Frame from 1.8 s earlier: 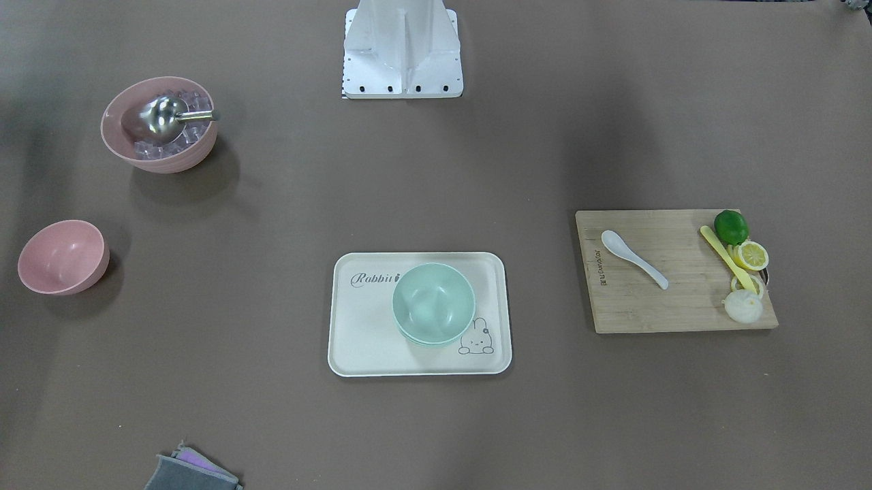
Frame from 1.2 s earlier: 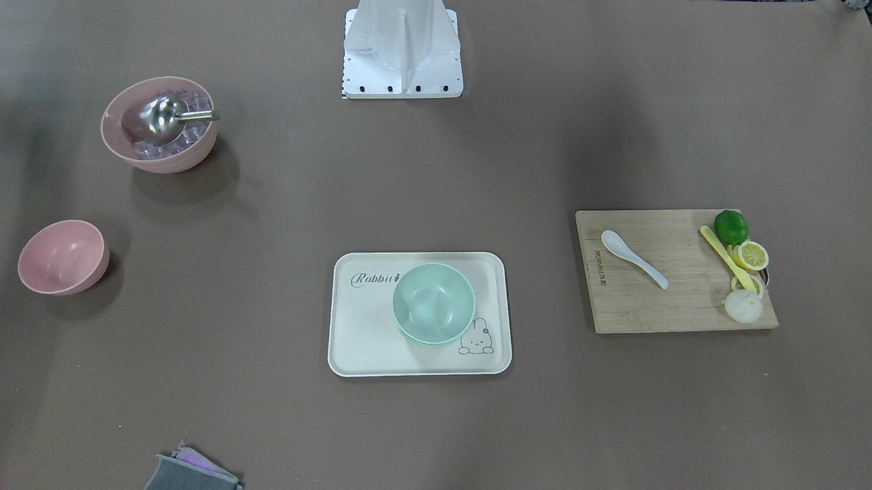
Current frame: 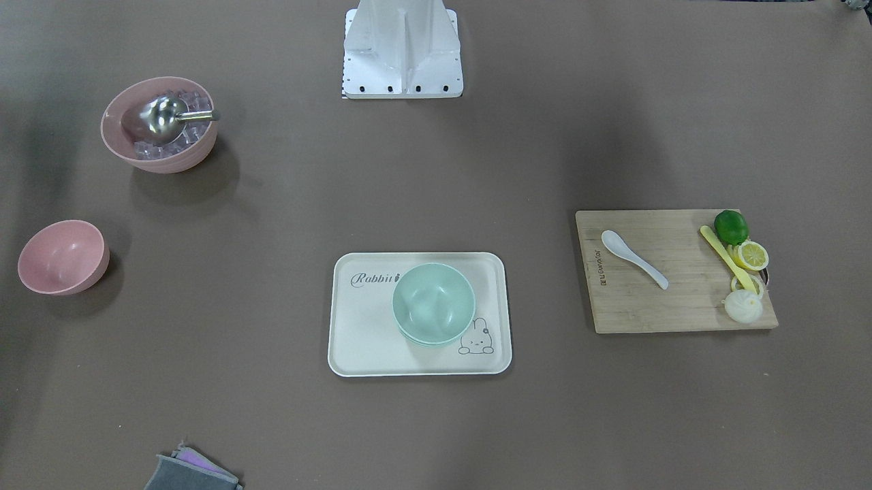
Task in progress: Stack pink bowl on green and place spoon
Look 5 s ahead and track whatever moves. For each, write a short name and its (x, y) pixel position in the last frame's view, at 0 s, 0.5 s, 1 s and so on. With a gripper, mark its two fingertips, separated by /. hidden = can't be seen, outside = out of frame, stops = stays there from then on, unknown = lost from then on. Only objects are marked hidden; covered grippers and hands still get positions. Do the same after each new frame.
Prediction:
small pink bowl: (63, 257) (63, 257) (63, 257) (65, 257) (67, 257) (73, 254) (115, 276) (259, 295) (370, 298) (438, 292) (440, 298)
robot's right gripper: outside outside (5, 221)/outside (47, 253)/(2, 260) (45, 259)/(30, 262) (40, 261)/(39, 261) (77, 288)/(75, 289) (215, 314)/(213, 314) (342, 294)/(340, 294) (403, 295)/(401, 295) (405, 300)/(403, 299)

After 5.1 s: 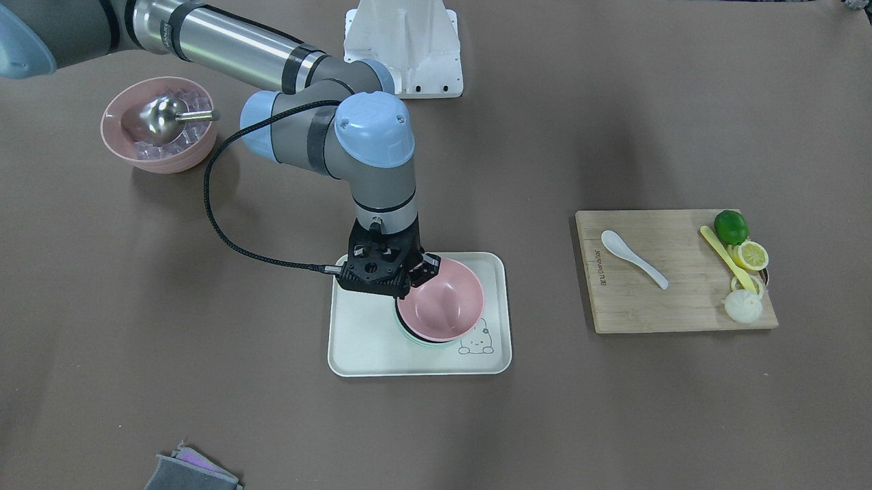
robot's left gripper: outside outside outside outside outside (860, 214)/(814, 217) (754, 234)/(716, 251) (694, 245)/(660, 267) (661, 268)/(632, 289) stops
robot's right gripper: (403, 300)/(401, 299) (400, 299)/(398, 299) (400, 299)/(395, 299) (411, 302)/(379, 298) (348, 317)/(292, 311) (213, 320)/(150, 323) (34, 304)/outside outside outside outside outside

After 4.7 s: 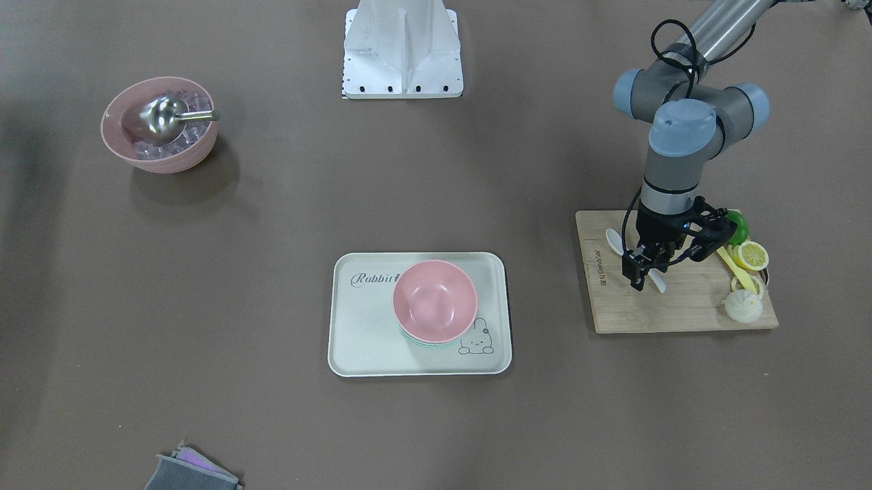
white soup spoon: (634, 259) (631, 259) (629, 259) (586, 265) (534, 274) (496, 284) (461, 293) (442, 303) (447, 313) stops
robot's left gripper: (659, 272)/(637, 289) (651, 273)/(634, 285) (643, 277)/(637, 281) (621, 278)/(615, 282) (557, 292)/(551, 297) (481, 330)/(474, 336) (458, 321)/(451, 327) (457, 320)/(450, 326) (467, 306)/(433, 328) (521, 284)/(468, 298) (693, 274)/(632, 270)

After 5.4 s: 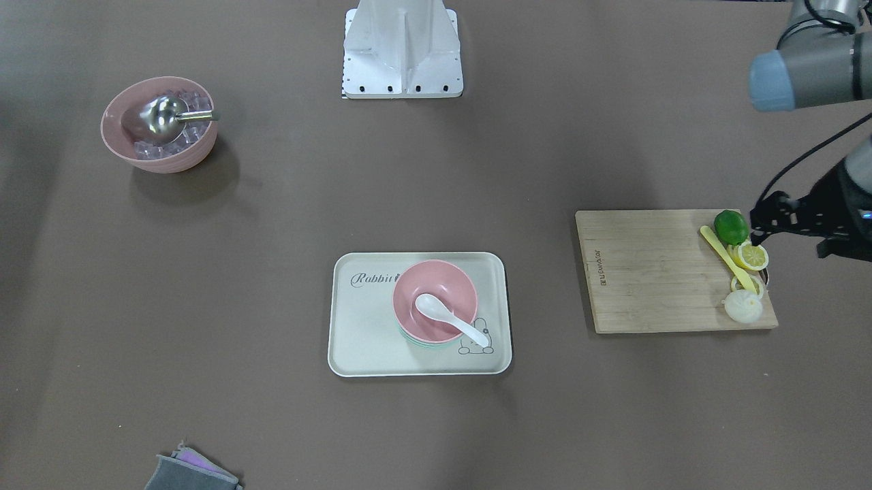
robot's left gripper: (816, 254)/(754, 243) outside outside outside outside outside outside outside outside stops

